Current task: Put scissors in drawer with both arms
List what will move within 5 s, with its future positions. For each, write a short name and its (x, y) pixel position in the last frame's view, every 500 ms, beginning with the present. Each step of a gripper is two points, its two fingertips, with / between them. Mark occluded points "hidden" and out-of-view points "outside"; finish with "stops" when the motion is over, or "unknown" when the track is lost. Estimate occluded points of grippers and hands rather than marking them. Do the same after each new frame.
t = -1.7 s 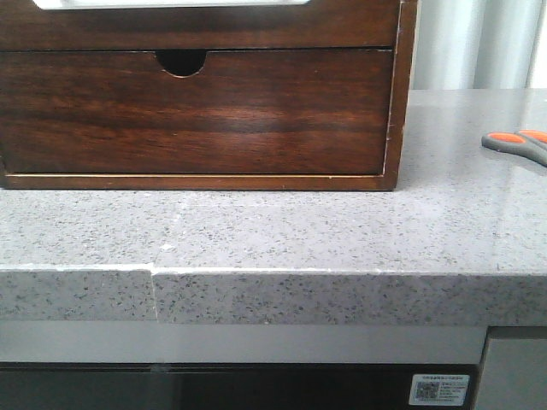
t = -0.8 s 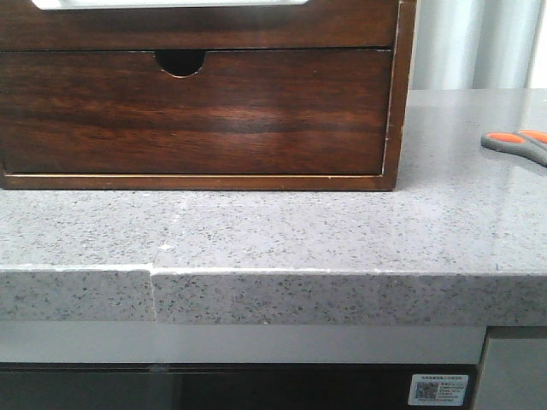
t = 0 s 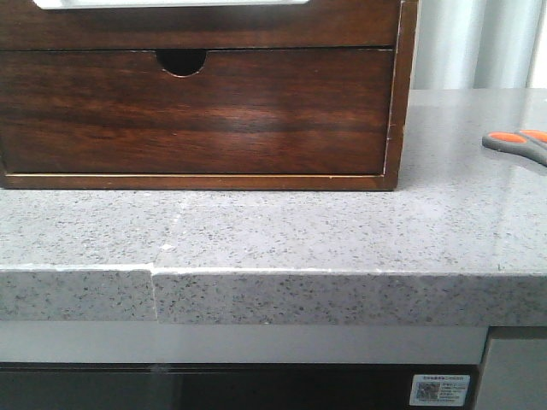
wooden drawer with white handle: (197, 19) (197, 19) (197, 19) (197, 19) (197, 19) (197, 19) (199, 21) (206, 23) (211, 26) (213, 31) (214, 32)
left gripper: outside outside outside outside (91, 7)/(85, 0) (106, 10)/(100, 0) (94, 8)/(92, 0) (33, 7)/(31, 0) (5, 8)/(4, 0) (9, 12)/(9, 1) outside

